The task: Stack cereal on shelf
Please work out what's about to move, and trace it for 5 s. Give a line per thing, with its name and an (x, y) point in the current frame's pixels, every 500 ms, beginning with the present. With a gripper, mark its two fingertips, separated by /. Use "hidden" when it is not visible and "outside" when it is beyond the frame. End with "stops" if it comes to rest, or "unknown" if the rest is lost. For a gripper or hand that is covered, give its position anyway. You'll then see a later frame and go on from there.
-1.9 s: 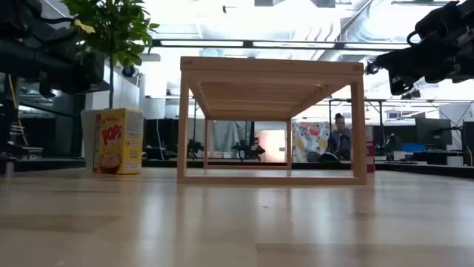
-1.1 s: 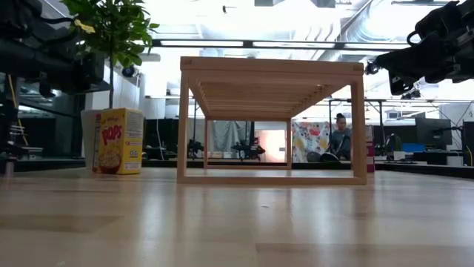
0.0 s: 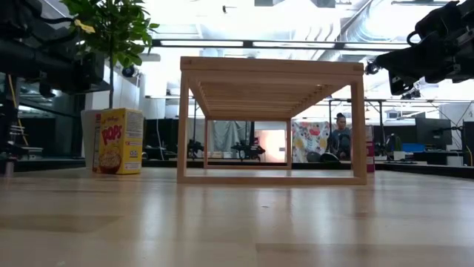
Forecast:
robot's right gripper: (376, 62)/(376, 62) (376, 62)/(376, 62) (376, 62)/(376, 62) (376, 62)/(376, 62) (376, 62)/(376, 62) (376, 62)/(376, 62) (376, 62)/(376, 62) (376, 62)/(376, 62) (376, 62)/(376, 62) (376, 62)/(376, 62) (374, 40)/(374, 40)

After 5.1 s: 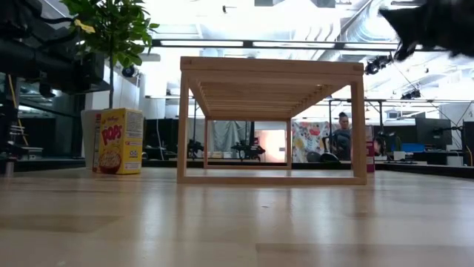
magenta cereal box: (363, 149) (363, 149) (363, 149) (363, 149) (366, 153) (372, 159) (375, 164) (366, 164) (356, 164) (349, 164) (349, 164)
robot's right gripper: (379, 8)/(379, 8) (360, 50)/(367, 53) (353, 100)/(380, 103) (352, 122)/(379, 122) (346, 130)/(373, 131) (344, 137)/(369, 134) (384, 145)/(394, 141) (395, 153)/(396, 153) (385, 159)/(385, 159) (365, 139)/(365, 139) (353, 146)/(353, 146)

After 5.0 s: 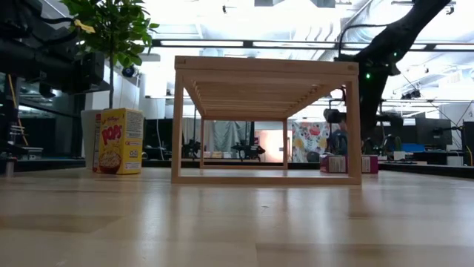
robot's right gripper: (353, 146)/(353, 146) (358, 153)/(358, 153) (359, 154)/(359, 154) (368, 156)/(368, 156) (389, 143)/(389, 143) (392, 147)/(392, 147) (391, 164)/(391, 164) (374, 155)/(374, 155) (367, 152)/(367, 152) (367, 138)/(367, 138) (365, 145)/(365, 145)

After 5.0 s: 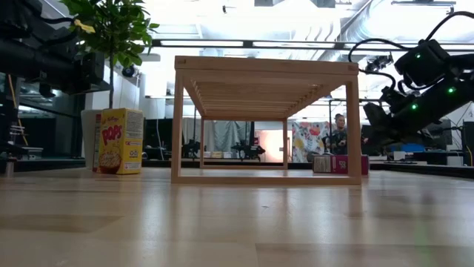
robot's right gripper: (365, 145)/(365, 145) (365, 152)/(365, 152) (370, 158)/(370, 158) (380, 159)/(380, 159) (373, 153)/(373, 153) (359, 144)/(359, 144) (358, 145)/(358, 145) (358, 149)/(358, 149) (357, 150)/(357, 150) (360, 153)/(360, 153) (364, 154)/(364, 154)

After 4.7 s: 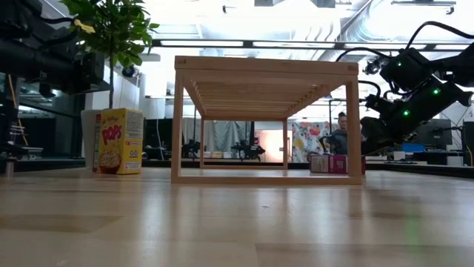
magenta cereal box: (338, 164) (344, 154) (353, 148) (361, 148) (361, 148) (361, 148) (361, 148) (361, 148) (361, 148) (361, 148) (366, 145)
robot's right gripper: (360, 153)/(360, 153) (366, 156)/(366, 156) (375, 161)/(375, 161) (383, 167)/(383, 167) (376, 137)/(376, 137) (362, 61)/(362, 61) (334, 84)/(355, 89) (348, 99)/(373, 103) (351, 120)/(376, 122) (351, 129)/(376, 131) (362, 129)/(375, 129)

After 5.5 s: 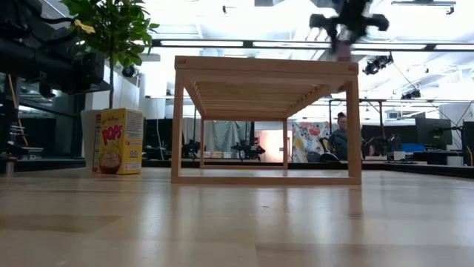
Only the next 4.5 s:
robot's right gripper: (329, 53)/(339, 54) (281, 56)/(289, 58) (279, 72)/(288, 73) (275, 72)/(283, 73) (271, 71)/(287, 73) (276, 53)/(291, 55) (324, 48)/(337, 46) (365, 39)/(369, 57) outside/(370, 1) outside/(434, 8)

